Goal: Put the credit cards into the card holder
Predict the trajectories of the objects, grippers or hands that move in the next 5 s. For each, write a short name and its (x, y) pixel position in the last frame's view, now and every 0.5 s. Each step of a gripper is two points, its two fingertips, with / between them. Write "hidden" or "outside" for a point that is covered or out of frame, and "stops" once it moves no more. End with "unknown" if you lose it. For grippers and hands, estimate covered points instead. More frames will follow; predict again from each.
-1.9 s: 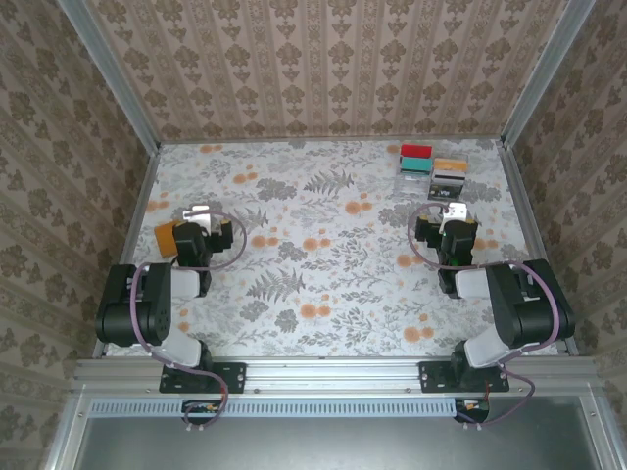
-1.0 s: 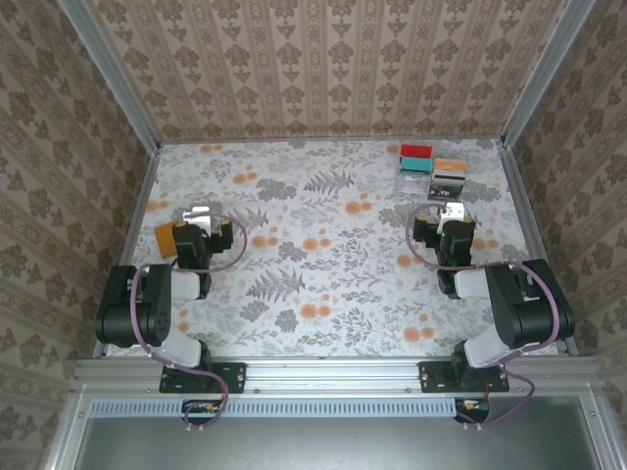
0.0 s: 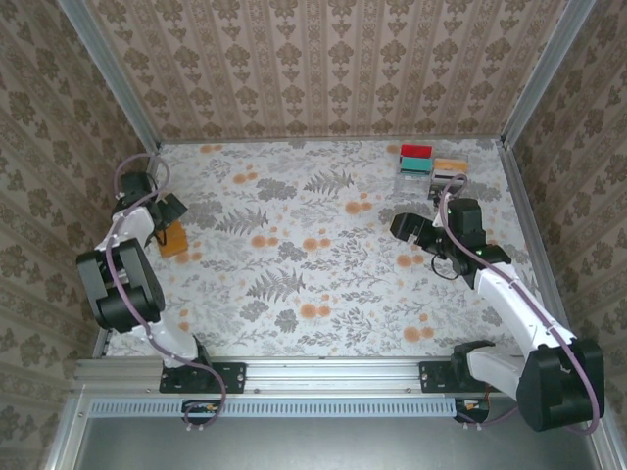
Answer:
orange card holder: (170, 238) (220, 246) (269, 254) (309, 261) (313, 266) (317, 269) (335, 281) stops
robot's left gripper: (150, 234)/(175, 211) (164, 236)/(186, 213) (221, 237)/(245, 220) (307, 264)/(334, 253) (275, 255)/(298, 242) (279, 262)/(300, 251) (303, 280)/(323, 272) (316, 281)/(333, 274) (325, 284)/(335, 280) (328, 279)/(334, 277) (331, 277)/(333, 277)
robot's right gripper: (394, 224)/(420, 234) (382, 234)/(407, 245) (372, 245)/(399, 255) (357, 262)/(374, 267) (334, 273)/(341, 275) (315, 270)/(319, 271) (338, 283)/(347, 284) (352, 281)/(358, 282) (351, 283)/(357, 285) (351, 282)/(357, 284) (348, 278)/(357, 280)

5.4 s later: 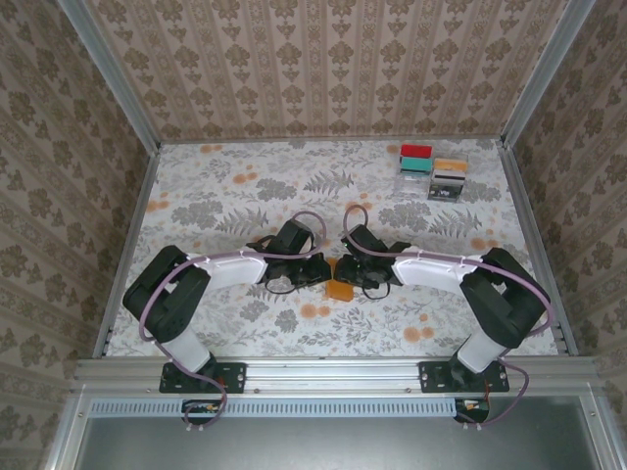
clear plastic stand with cards: (432, 174) (432, 174) (432, 174) (432, 174) (432, 174) (432, 174) (432, 174) (426, 174) (411, 172) (404, 170) (404, 170)
light orange credit card: (451, 165) (451, 165) (451, 165) (451, 165) (451, 165) (451, 165) (451, 165) (445, 166) (430, 167) (422, 167) (422, 167)
robot's left gripper: (329, 278)/(331, 278) (329, 277)/(330, 277) (326, 280)/(327, 280) (320, 287)/(327, 285) (305, 275)/(321, 272) (300, 260)/(320, 257) stops
robot's right gripper: (339, 276)/(351, 279) (347, 276)/(350, 276) (366, 285)/(373, 286) (367, 285)/(378, 286) (426, 203)/(451, 218) (458, 180)/(477, 203) (452, 165)/(467, 189) (443, 172)/(456, 195) (413, 182)/(427, 202) (421, 167)/(442, 179) (429, 143)/(446, 154)

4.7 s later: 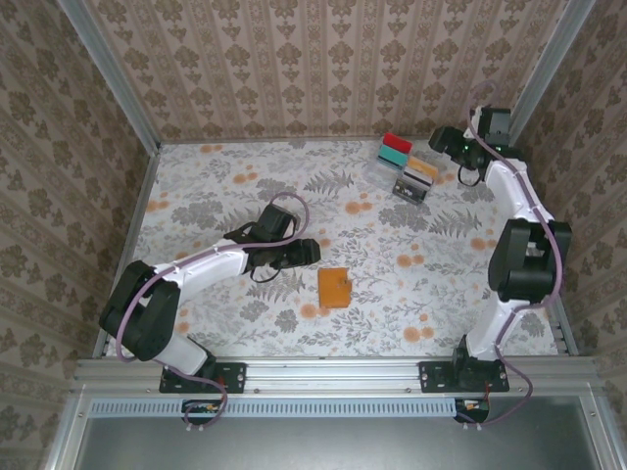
clear plastic stand with cards: (404, 170) (404, 170) (401, 172) (395, 178) (391, 182) (392, 184) (380, 194) (359, 207) (352, 211) (347, 214) (347, 214)
light orange credit card: (422, 167) (422, 167) (419, 171) (413, 180) (408, 185) (405, 189) (391, 202) (373, 215) (367, 219) (362, 221) hidden
robot's right gripper: (435, 141)/(454, 152) (425, 144)/(441, 155) (419, 151)/(432, 161) (416, 170)/(424, 176) (416, 183)/(422, 186) (417, 190)/(420, 192) (403, 204)/(406, 204) (377, 221)/(379, 220) (373, 215)/(380, 213) (361, 216)/(376, 211) (356, 222)/(370, 213)

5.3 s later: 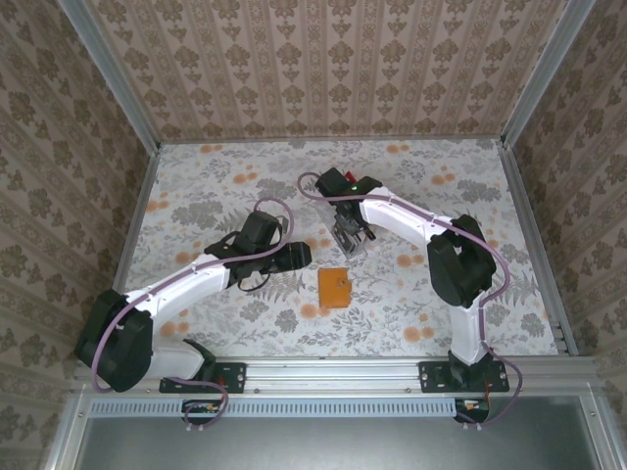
light orange credit card: hidden (362, 221) hidden hidden hidden (370, 216) (362, 216) (342, 221) (327, 222) (322, 218) (321, 215)
robot's left gripper: (287, 261)/(307, 257) (287, 260)/(307, 256) (287, 260)/(307, 256) (287, 260)/(307, 256) (287, 260)/(307, 256) (287, 260)/(307, 256) (289, 259)/(309, 253) (303, 236)/(318, 225) (319, 223)/(324, 217) (320, 214)/(321, 213) (320, 210)/(320, 210)
robot's right gripper: (358, 222)/(370, 214) (363, 218)/(372, 212) (365, 216)/(371, 212) (366, 215)/(370, 213) (367, 213)/(370, 211) (367, 210)/(368, 209) (365, 210)/(366, 210) (348, 225)/(348, 225) (334, 220)/(335, 221) (328, 219)/(330, 221) (325, 213)/(327, 217)

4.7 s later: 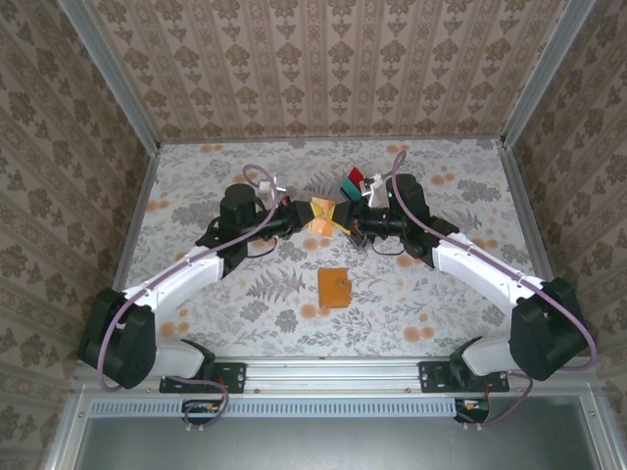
light orange credit card: (321, 216) (321, 214) (337, 249) hidden (358, 278) (363, 281) stops
robot's left gripper: (320, 212)/(320, 212) (319, 212)/(320, 210) (284, 250)/(302, 236) (276, 268)/(298, 258) (280, 271)/(304, 263) (301, 271)/(329, 271) (311, 275)/(345, 280) (306, 276)/(340, 284) (306, 268)/(336, 276) (306, 265)/(315, 267) (300, 276)/(300, 276)
robot's right gripper: (326, 217)/(330, 220) (326, 214)/(327, 215) (341, 247)/(341, 247) (334, 276)/(334, 276) (360, 276)/(360, 276) (370, 281)/(370, 281) (368, 282)/(368, 282) (368, 282)/(368, 282) (369, 282)/(369, 282) (371, 281)/(371, 281) (371, 277)/(371, 277)

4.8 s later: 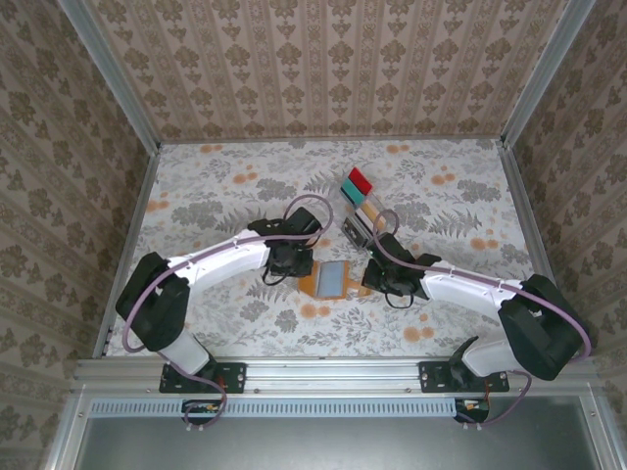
orange card holder: (325, 279) (329, 280) (333, 281) (337, 282) (343, 283) (348, 284) (351, 284) (349, 285) (347, 285) (344, 286) (340, 287)
light orange credit card: (365, 280) (364, 279) (362, 278) (361, 277) (361, 276) (361, 275) (360, 275) (357, 274) (353, 273) stops
robot's left gripper: (298, 270)/(300, 270) (307, 271)/(307, 271) (310, 271)/(310, 271) (310, 273)/(310, 273) (307, 277)/(307, 277) (306, 282)/(306, 282) (305, 282)/(314, 281) (320, 263)/(346, 261) (319, 269)/(345, 265) (320, 267)/(337, 264) (320, 271)/(336, 268)
robot's right gripper: (371, 279)/(371, 279) (372, 270)/(372, 270) (360, 271)/(360, 271) (361, 278)/(361, 278) (352, 275)/(352, 275) (362, 268)/(362, 268) (362, 276)/(362, 276) (362, 275)/(362, 275) (352, 272)/(352, 272) stops

